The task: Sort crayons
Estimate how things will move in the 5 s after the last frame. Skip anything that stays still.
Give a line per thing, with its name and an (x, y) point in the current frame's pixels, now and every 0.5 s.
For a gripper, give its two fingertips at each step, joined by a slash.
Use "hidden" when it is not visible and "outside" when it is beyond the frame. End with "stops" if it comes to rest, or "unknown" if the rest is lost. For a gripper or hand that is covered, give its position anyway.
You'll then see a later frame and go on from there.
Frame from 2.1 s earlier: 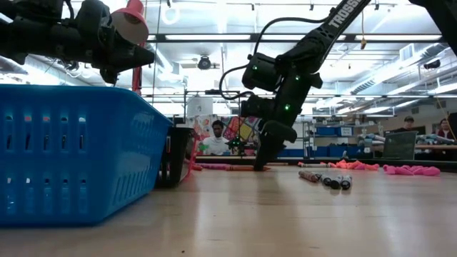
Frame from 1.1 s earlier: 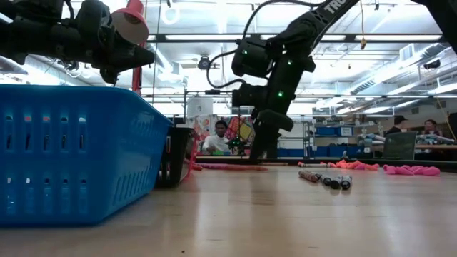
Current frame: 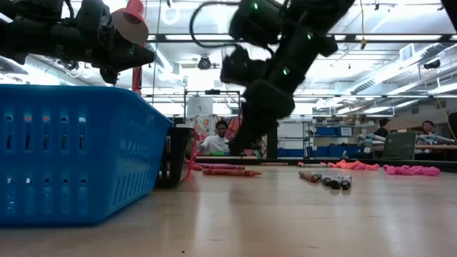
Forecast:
orange crayon: (231, 173) (231, 173) (230, 173) (229, 173) (229, 159) (219, 134) (194, 108) (169, 89) hidden hidden hidden
robot's right gripper: (233, 154)/(234, 152) (242, 171)/(243, 168) (249, 176)/(250, 174) (248, 174)/(249, 173) (249, 158)/(249, 158) (242, 128)/(242, 127) (208, 109)/(208, 109) (180, 97)/(181, 97) (163, 125)/(163, 125) (166, 137)/(169, 135) (199, 118)/(201, 116)

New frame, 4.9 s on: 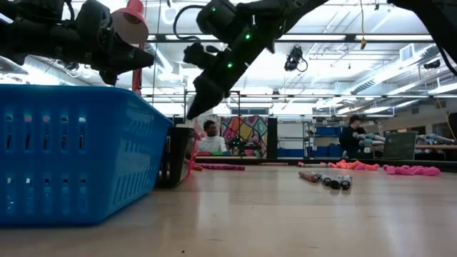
purple crayon: (224, 168) (224, 168) (224, 168) (224, 168) (224, 168) (224, 167) (224, 149) (212, 109) hidden hidden hidden
robot's left gripper: (154, 61)/(154, 58) (151, 74)/(151, 72) (149, 79)/(150, 78) (148, 82)/(149, 81) (148, 84)/(149, 84) (148, 85)/(149, 84) (148, 85)/(149, 84) (148, 84)/(149, 83) (149, 79)/(151, 78) stops
robot's right gripper: (189, 117)/(191, 116) (221, 131)/(222, 128) (224, 146)/(226, 144) (227, 162)/(230, 162) (237, 170)/(238, 169) (238, 170)/(239, 170) (240, 152)/(241, 152) (223, 107)/(223, 108) (207, 76)/(207, 77) (194, 83)/(194, 84) (169, 124)/(169, 124)

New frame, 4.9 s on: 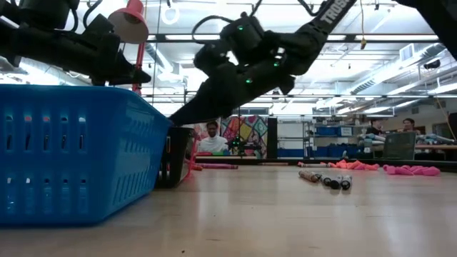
magenta crayon: (218, 167) (218, 167) (218, 167) (218, 167) (218, 167) (218, 167) (218, 167) (218, 167) (221, 167) (226, 167) (225, 146)
robot's right gripper: (171, 120)/(171, 120) (172, 128)/(172, 129) (193, 118)/(193, 117) (219, 142)/(221, 141) (225, 151)/(230, 151) (224, 143)/(229, 142) (226, 159)/(231, 158) (228, 170)/(232, 168) (233, 171)/(233, 171) (242, 169)/(242, 169) (245, 146)/(245, 146)

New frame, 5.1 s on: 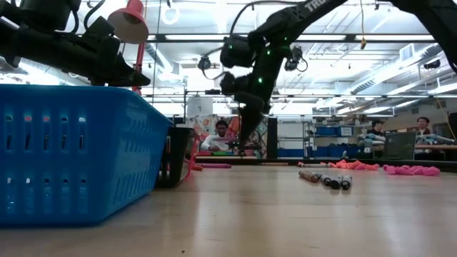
magenta crayon: (225, 141) (199, 116) (164, 96) hidden hidden hidden hidden hidden hidden hidden hidden
red-orange crayon: (191, 167) (191, 167) (191, 167) (191, 167) (191, 167) (191, 167) (191, 167) (191, 167) (198, 167) (207, 166) (213, 166)
black basket: (146, 157) (146, 157) (146, 157) (146, 157) (146, 157) (146, 157) (146, 157) (146, 157) (146, 157) (146, 157) (152, 149)
robot's left gripper: (148, 82)/(150, 81) (148, 82)/(150, 81) (148, 82)/(150, 81) (146, 93)/(147, 91) (135, 93)/(137, 90) (101, 121)/(103, 118) (91, 154)/(95, 153) (98, 157)/(108, 156) (107, 155)/(117, 155) (104, 167)/(115, 166) (96, 171)/(105, 171)
robot's right gripper: (242, 140)/(243, 140) (214, 118)/(214, 119) (182, 103)/(182, 104) (172, 136)/(172, 138) (190, 114)/(191, 115) (233, 97)/(235, 97) (260, 68)/(261, 70) (257, 61)/(258, 63) stops

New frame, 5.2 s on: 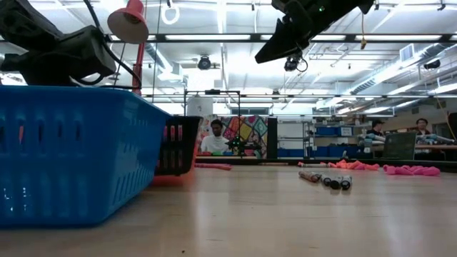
black basket: (155, 146) (153, 157) stops
orange basket: (168, 157) (173, 156) (181, 156) stops
robot's left gripper: (99, 171)/(105, 171) (102, 171)/(103, 171) (109, 163)/(110, 163) (94, 153)/(95, 153) (97, 116)/(98, 115) (140, 101)/(140, 100) (143, 126)/(142, 127) (161, 131)/(161, 131) (161, 140)/(159, 142) (186, 110)/(184, 110) (194, 101)/(193, 101)
robot's right gripper: (256, 60)/(257, 62) (256, 59)/(257, 62) (256, 60)/(257, 62) (256, 60)/(257, 62) (258, 62)/(258, 64) (258, 62)/(258, 64) (259, 64)/(260, 64) (256, 82)/(258, 81) (258, 88)/(258, 88) (260, 84)/(258, 86) (304, 106)/(295, 109)

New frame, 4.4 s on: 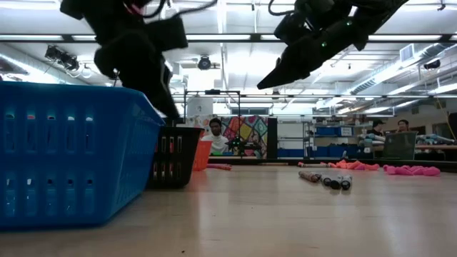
black crayon: (346, 182) (346, 182) (347, 182) (352, 182) (357, 183) (362, 183) (366, 183) (344, 152) (298, 73) (276, 11) (278, 2)
black crayon: (337, 182) (337, 182) (337, 182) (336, 182) (336, 182) (334, 182) (324, 181) stops
robot's left gripper: (179, 117)/(177, 117) (195, 103)/(193, 101) (203, 91)/(201, 92) (208, 93)/(208, 94) (207, 93)/(208, 95) (207, 94)/(207, 95) (207, 94)/(207, 95) (208, 94)/(207, 95) (218, 82)/(218, 81) (261, 49)/(263, 46) (276, 26)/(280, 19)
robot's right gripper: (259, 85)/(258, 87) (291, 106)/(284, 108) (338, 142)/(326, 144) (357, 166)/(341, 163) (356, 171)/(339, 167) (365, 188)/(348, 184) (361, 187)/(359, 187) (343, 162)/(340, 162) (284, 67)/(284, 68) outside outside

